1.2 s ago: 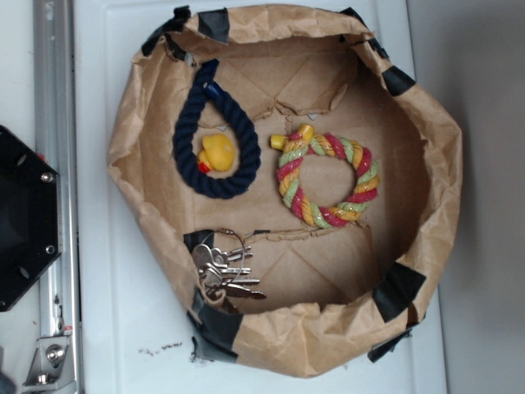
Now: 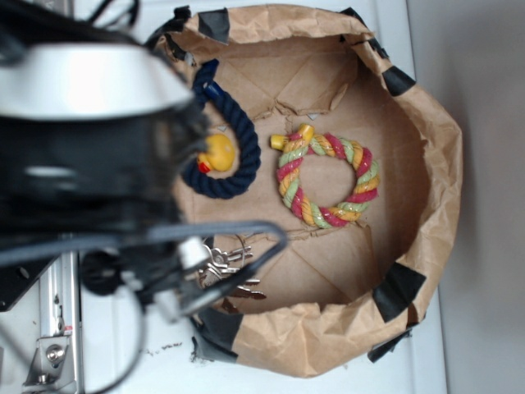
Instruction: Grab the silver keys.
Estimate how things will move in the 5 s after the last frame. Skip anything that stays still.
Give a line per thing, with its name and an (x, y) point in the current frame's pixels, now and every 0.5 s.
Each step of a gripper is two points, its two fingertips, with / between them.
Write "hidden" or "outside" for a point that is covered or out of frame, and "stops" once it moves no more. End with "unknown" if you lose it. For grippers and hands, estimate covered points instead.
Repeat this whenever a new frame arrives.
black robot gripper: (135, 201)/(156, 144) (215, 193)/(236, 133) (295, 185)/(316, 123) (290, 185)/(311, 124) (266, 188)/(284, 131) (252, 200)/(272, 145) (247, 218)/(270, 164) (241, 236)/(267, 183) (236, 241)/(263, 189) (226, 251)/(253, 200) (217, 277)/(240, 228)

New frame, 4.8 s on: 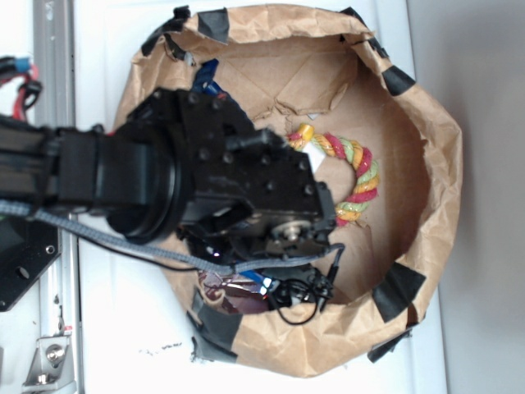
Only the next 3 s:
silver keys on a ring: (226, 268) hidden (226, 268) hidden (326, 167) (324, 164) hidden
black robot gripper: (221, 271)/(246, 220) (213, 280)/(232, 239) (217, 267)/(224, 252) (245, 235)/(253, 220) (316, 163)/(323, 148) (315, 155)/(320, 140) (299, 148)/(304, 133)

